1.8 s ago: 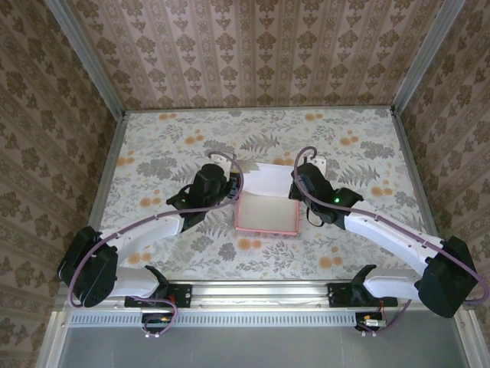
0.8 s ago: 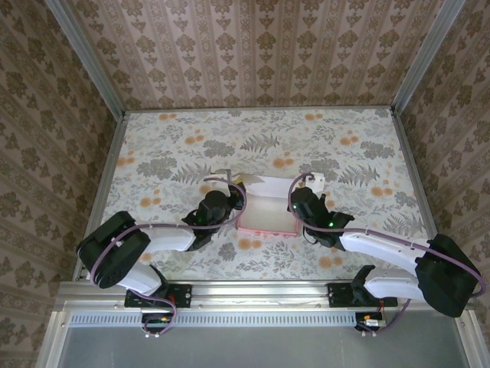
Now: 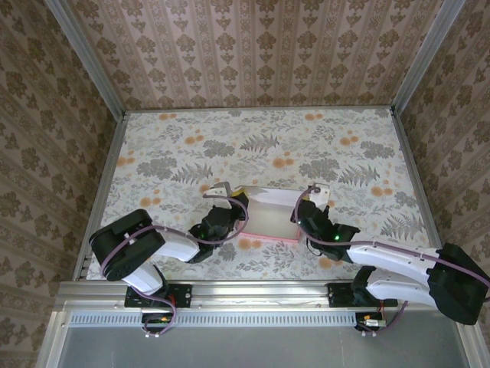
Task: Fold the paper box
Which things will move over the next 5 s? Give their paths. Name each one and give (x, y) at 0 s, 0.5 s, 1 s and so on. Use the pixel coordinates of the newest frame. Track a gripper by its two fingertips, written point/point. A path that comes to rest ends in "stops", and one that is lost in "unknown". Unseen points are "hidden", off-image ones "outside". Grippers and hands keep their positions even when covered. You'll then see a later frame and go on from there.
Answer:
pink paper box: (270, 214) (272, 218) (274, 222) (274, 222) (272, 222) (272, 222) (271, 222) (271, 222) (272, 222) (272, 225) (272, 226)
robot's left gripper: (243, 191)/(244, 191) (245, 197)/(245, 197) (245, 201)/(246, 201) (243, 202)/(243, 202) (243, 203)/(243, 203) (242, 202)/(242, 202) (241, 202)/(242, 202) (242, 202)/(243, 202) (244, 202)/(245, 202) stops
robot's right gripper: (303, 199)/(303, 199) (305, 204)/(306, 204) (307, 207)/(308, 207) (308, 213)/(314, 215) (306, 215)/(318, 216) (300, 219)/(311, 217) (298, 209)/(309, 206) (301, 208)/(305, 207) (304, 206)/(305, 206) (302, 207)/(303, 207) (304, 213)/(305, 213)

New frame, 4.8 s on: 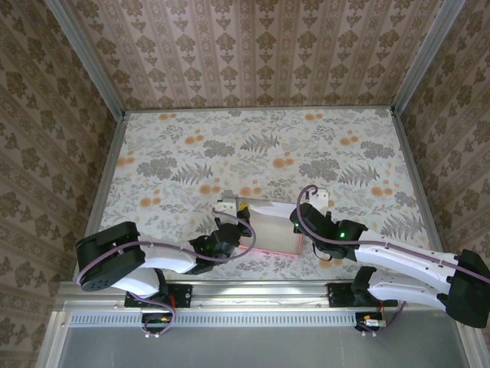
robot's right gripper: (304, 212)/(304, 212) (304, 215)/(305, 215) (296, 219)/(309, 219) (296, 223)/(310, 221) (306, 223)/(311, 222) (306, 219)/(307, 219) (306, 225)/(307, 225) (305, 225)/(305, 225) (305, 230)/(310, 230) (304, 234)/(318, 233) (307, 203)/(324, 203)

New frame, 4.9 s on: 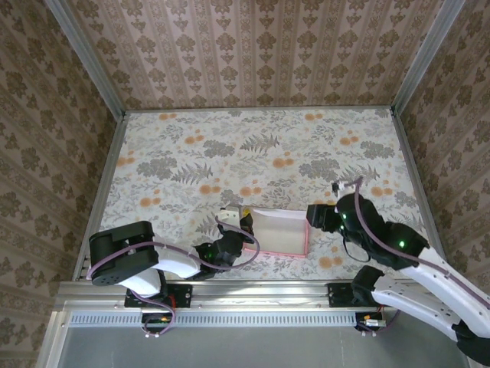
robot's right gripper: (310, 208)/(326, 207) (297, 208)/(310, 209) (295, 213)/(312, 217) (295, 214)/(314, 222) (293, 208)/(310, 219) (296, 208)/(309, 218) (300, 210)/(309, 219) (300, 207)/(308, 217) (299, 204)/(306, 213) (299, 204)/(306, 212) (301, 212)/(307, 219)

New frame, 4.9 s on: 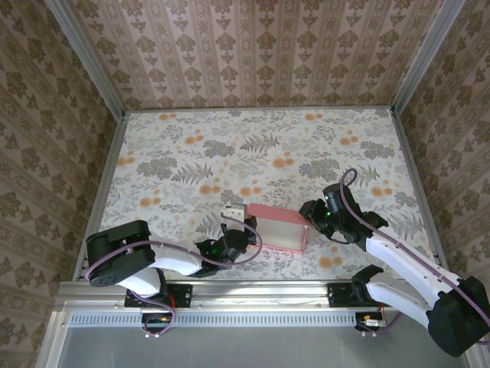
robot's left gripper: (249, 213)/(252, 213) (238, 217)/(257, 222) (232, 230)/(254, 245) (219, 221)/(237, 234) (226, 225)/(241, 227) (233, 231)/(247, 233) (236, 233)/(249, 234) (231, 230)/(245, 233) (238, 229)/(248, 230) (239, 231)/(247, 232) (240, 236)/(249, 238)
robot's right gripper: (301, 212)/(308, 218) (299, 212)/(306, 219) (298, 213)/(304, 219) (297, 216)/(303, 221) (295, 222)/(301, 225) stops

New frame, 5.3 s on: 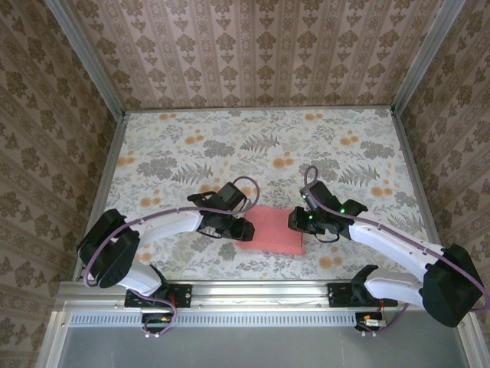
pink paper box: (271, 230) (271, 230) (272, 231) (272, 221) (272, 219) (273, 218) (274, 217) (275, 215) (272, 217) (270, 218) (268, 219)
robot's left gripper: (240, 235)/(250, 237) (246, 224)/(256, 226) (251, 233)/(262, 234) (250, 219)/(261, 220) (229, 209)/(250, 211) (230, 218)/(250, 220) (240, 220)/(259, 223) (242, 213)/(259, 217) (241, 209)/(259, 211) (240, 206)/(259, 205) (240, 207)/(259, 205)
robot's right gripper: (290, 223)/(295, 224) (286, 236)/(292, 237) (287, 237)/(293, 238) (282, 228)/(290, 230) (281, 219)/(303, 223) (283, 233)/(305, 239) (278, 229)/(300, 235) (281, 222)/(302, 229) (283, 212)/(304, 219) (285, 209)/(306, 218) (284, 207)/(305, 216)

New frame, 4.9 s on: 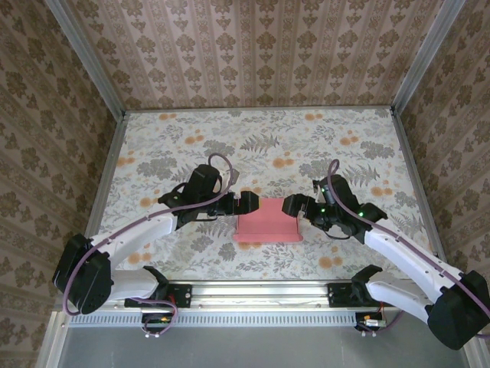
robot's left gripper: (240, 206)/(259, 204) (235, 218)/(255, 215) (237, 226)/(258, 222) (237, 225)/(258, 222) (236, 223)/(257, 221) (238, 222)/(259, 220) (239, 215)/(259, 213) (239, 209)/(258, 207) (238, 208)/(258, 205) (238, 210)/(257, 203) (237, 212)/(256, 203)
robot's right gripper: (284, 207)/(305, 217) (281, 212)/(303, 220) (276, 215)/(298, 220) (278, 217)/(301, 222) (277, 217)/(299, 222) (276, 217)/(297, 222) (278, 211)/(299, 217) (281, 207)/(301, 214) (281, 207)/(302, 215) stops

